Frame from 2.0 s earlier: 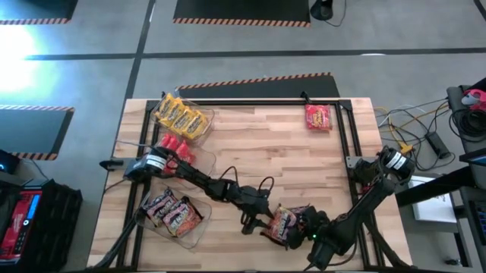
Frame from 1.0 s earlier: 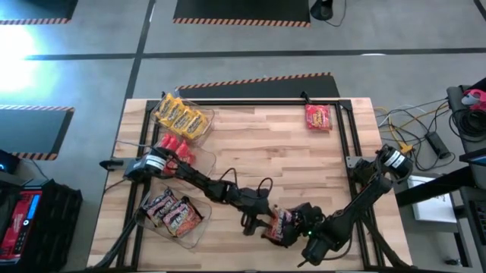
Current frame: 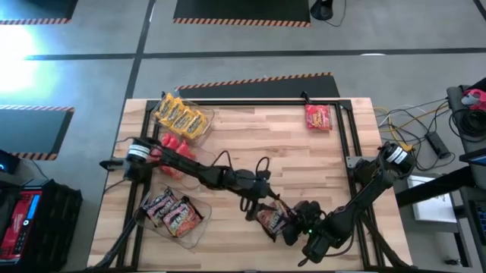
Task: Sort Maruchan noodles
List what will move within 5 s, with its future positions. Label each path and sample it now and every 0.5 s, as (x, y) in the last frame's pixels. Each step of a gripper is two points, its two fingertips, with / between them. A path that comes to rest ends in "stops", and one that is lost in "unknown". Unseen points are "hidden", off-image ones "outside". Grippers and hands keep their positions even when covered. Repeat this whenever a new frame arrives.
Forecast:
black Maruchan noodle packet: (274, 220) (270, 212) (266, 204) (260, 193) (256, 187) (255, 187) (254, 187) (254, 183) (254, 178) (243, 179) (227, 184)
robot's left gripper: (280, 200)/(277, 209) (252, 179)/(251, 188) (248, 179)/(247, 190) (251, 182)/(248, 196) (258, 180)/(255, 194) (259, 180)/(257, 194) (257, 181)/(256, 194) (257, 185)/(256, 190) (255, 181)/(255, 186) (241, 165)/(242, 170) (219, 175)/(221, 180)
robot's right gripper: (284, 218)/(286, 216) (280, 210)/(281, 207) (272, 204)/(273, 200) (269, 198)/(269, 194) (262, 190)/(262, 187) (261, 191)/(261, 187) (261, 191)/(261, 187) (260, 191)/(260, 187) (275, 199)/(276, 191) (278, 202)/(278, 195) (276, 203)/(276, 196)

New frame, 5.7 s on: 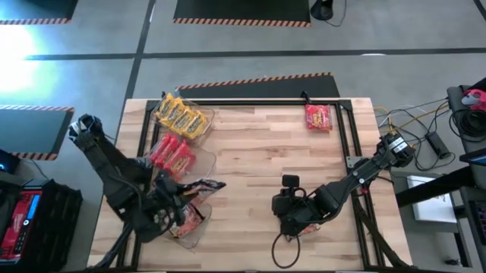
black Maruchan noodle packet: (203, 192) (196, 201) (190, 209) (186, 214) (185, 212) (175, 204) (173, 203) (174, 204) (175, 206) stops
black Maruchan noodle packet: (182, 218) (182, 218) (182, 218) (182, 217) (180, 216) (167, 206) (163, 202) stops
black Maruchan noodle packet: (161, 206) (161, 206) (161, 206) (161, 206) (161, 206) (154, 199) stops
robot's left gripper: (196, 186)/(198, 191) (184, 204)/(186, 209) (180, 214)/(183, 218) (183, 217)/(186, 221) (184, 218)/(188, 222) (173, 212)/(178, 216) (166, 209)/(173, 214) (164, 204)/(172, 211) (169, 202)/(177, 210) (174, 198)/(181, 206) (196, 200)/(201, 210)

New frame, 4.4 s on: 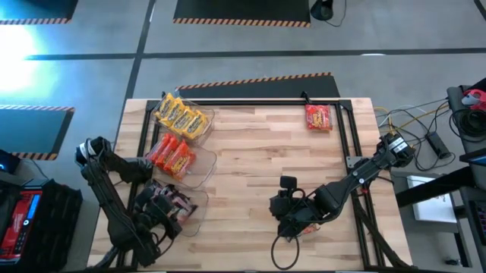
black Maruchan noodle packet: (298, 222) (298, 222) (298, 222) (298, 222) (298, 222) (298, 222) (297, 222) (292, 220) (284, 215) (281, 212) (279, 210)
robot's left gripper: (172, 199)/(179, 207) (191, 197)/(197, 207) (205, 205)/(210, 216) (221, 201)/(225, 212) (247, 216)/(247, 228) (273, 222)/(271, 232) (284, 221)/(283, 229) (285, 216)/(284, 224) (278, 207)/(278, 215) (272, 205)/(272, 213) (268, 204)/(269, 212)
robot's right gripper: (270, 207)/(271, 200) (270, 207)/(271, 200) (270, 207)/(271, 200) (254, 216)/(254, 208) (271, 221)/(274, 216) (312, 228)/(317, 226) (309, 229)/(316, 227) (303, 224)/(310, 221) (289, 213)/(295, 210) (290, 218)/(296, 215) (292, 217)/(298, 213)

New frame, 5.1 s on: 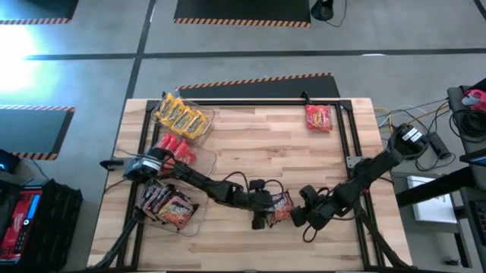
black Maruchan noodle packet: (279, 209) (278, 209) (277, 209) (276, 209) (273, 211) (270, 212) (267, 213) (264, 213) (262, 212) (260, 212) (256, 212)
robot's left gripper: (268, 205)/(268, 212) (267, 206)/(267, 213) (266, 206)/(267, 213) (262, 207)/(263, 215) (259, 211)/(260, 219) (259, 211)/(260, 218) (256, 214)/(257, 221) (255, 210)/(255, 217) (255, 210)/(255, 217) (247, 212)/(248, 220) (244, 212)/(245, 219)
robot's right gripper: (292, 215)/(298, 212) (288, 213)/(293, 210) (287, 211)/(292, 209) (287, 210)/(292, 209) (283, 213)/(288, 211) (278, 209)/(282, 207) (277, 210)/(281, 208) stops

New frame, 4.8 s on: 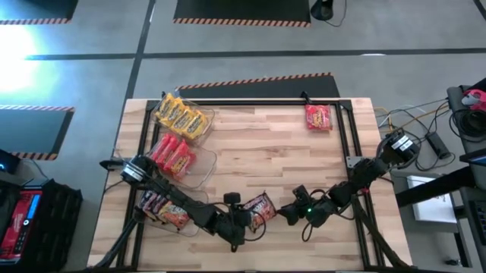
black Maruchan noodle packet: (258, 212) (254, 213) (249, 215) (247, 216) (245, 217) (246, 216) (248, 215) (249, 214) (250, 213) stops
robot's right gripper: (277, 212)/(281, 209) (273, 212)/(277, 209) (267, 209)/(270, 205) (257, 211)/(260, 206) (248, 216)/(252, 210) (249, 214)/(252, 208) (249, 213)/(253, 208) (251, 213)/(256, 207) (250, 210)/(255, 205) (254, 208)/(259, 203) (255, 208)/(260, 203)

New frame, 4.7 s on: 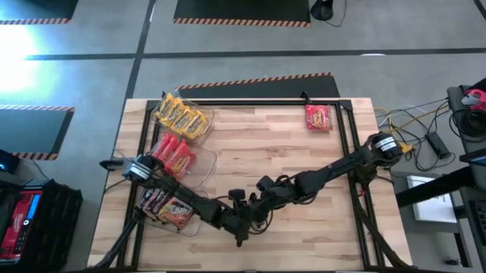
black Maruchan noodle packet: (253, 211) (253, 211) (255, 211) (262, 210) (267, 210) (267, 210) (264, 209) (260, 209) (255, 206) (251, 203) (250, 203)
robot's left gripper: (252, 207)/(253, 214) (253, 206)/(254, 213) (253, 203)/(254, 210) (247, 203)/(246, 210) (237, 195)/(237, 203) (234, 193)/(234, 201) (245, 201)/(242, 213) (254, 201)/(250, 212) (255, 201)/(252, 212) (253, 199)/(250, 210) (251, 205)/(249, 210)
robot's right gripper: (254, 208)/(260, 203) (256, 207)/(260, 203) (259, 206)/(262, 202) (264, 210)/(266, 205) (267, 215)/(268, 210) (266, 215)/(267, 210) (263, 216)/(265, 210) (259, 214)/(259, 208) (255, 209)/(255, 203) (251, 207)/(251, 201) (248, 207)/(248, 201)

